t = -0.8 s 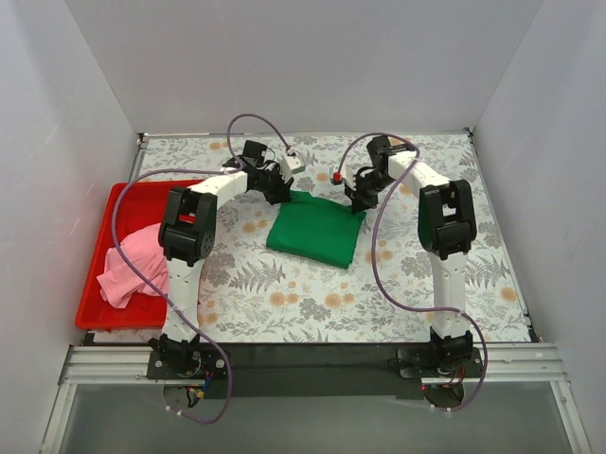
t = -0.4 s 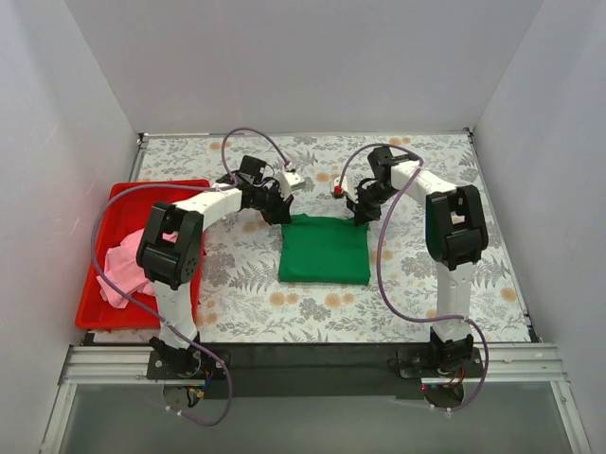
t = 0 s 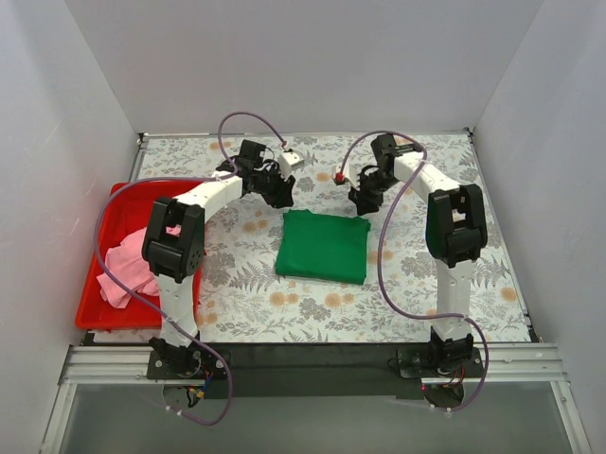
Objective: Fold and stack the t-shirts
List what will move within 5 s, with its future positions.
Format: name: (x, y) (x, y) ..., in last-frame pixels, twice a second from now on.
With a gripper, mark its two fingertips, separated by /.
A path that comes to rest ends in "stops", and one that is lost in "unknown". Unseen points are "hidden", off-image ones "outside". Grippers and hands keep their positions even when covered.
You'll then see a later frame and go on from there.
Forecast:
green folded t-shirt: (323, 247) (323, 247) (325, 243) (330, 235) (336, 230) (382, 198) (420, 170) (437, 156) stops
robot's left gripper: (289, 200)/(292, 204) (298, 215)/(302, 216) (306, 221)/(311, 218) (283, 176)/(297, 174) (243, 164)/(265, 165) (241, 172)/(264, 172) (242, 178)/(264, 178) (241, 181)/(264, 181) (239, 148)/(264, 150) (224, 206)/(251, 208) unknown
robot's right gripper: (359, 215)/(359, 206) (343, 214)/(346, 211) (350, 221)/(353, 222) (347, 197)/(364, 189) (310, 248)/(331, 232) (349, 223)/(370, 212) (410, 177)/(432, 166) (416, 166)/(438, 153) (434, 108)/(465, 88) (404, 215)/(429, 200) unknown

